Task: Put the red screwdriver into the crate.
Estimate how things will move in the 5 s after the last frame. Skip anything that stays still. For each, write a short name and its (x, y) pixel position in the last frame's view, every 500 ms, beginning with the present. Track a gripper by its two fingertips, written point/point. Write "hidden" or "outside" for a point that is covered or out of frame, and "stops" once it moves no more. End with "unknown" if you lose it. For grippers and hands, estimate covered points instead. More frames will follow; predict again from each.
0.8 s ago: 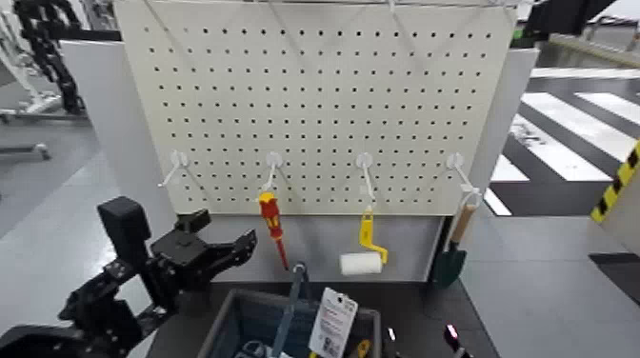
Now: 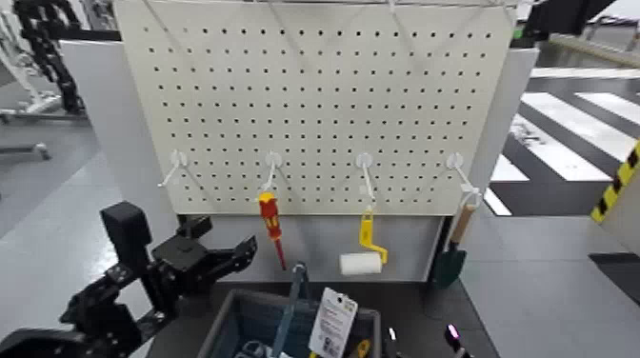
robot's left gripper: (209, 225)/(253, 243) (226, 236)/(263, 256) (232, 235)/(266, 257) (240, 230)/(271, 252) (250, 223)/(278, 246) (265, 222)/(284, 238) (276, 229)/(281, 233) (275, 227)/(280, 231) (279, 225)/(284, 230) (286, 229)/(291, 234) (269, 221)/(274, 227)

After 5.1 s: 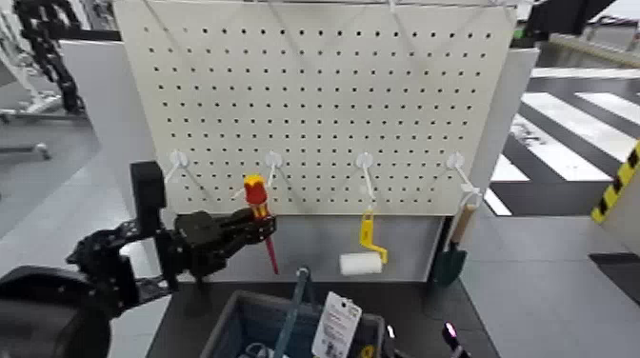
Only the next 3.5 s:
red and yellow screwdriver: (261, 213) (253, 244) (257, 287) (268, 315) (278, 338) (288, 349) stops
robot's left gripper: (266, 219)/(272, 225) (259, 251)/(264, 256) (262, 295)/(267, 299) (275, 327)/(280, 329) (268, 325)/(284, 332) (244, 298)/(268, 311) (208, 272)/(250, 285) (177, 293)/(231, 298)

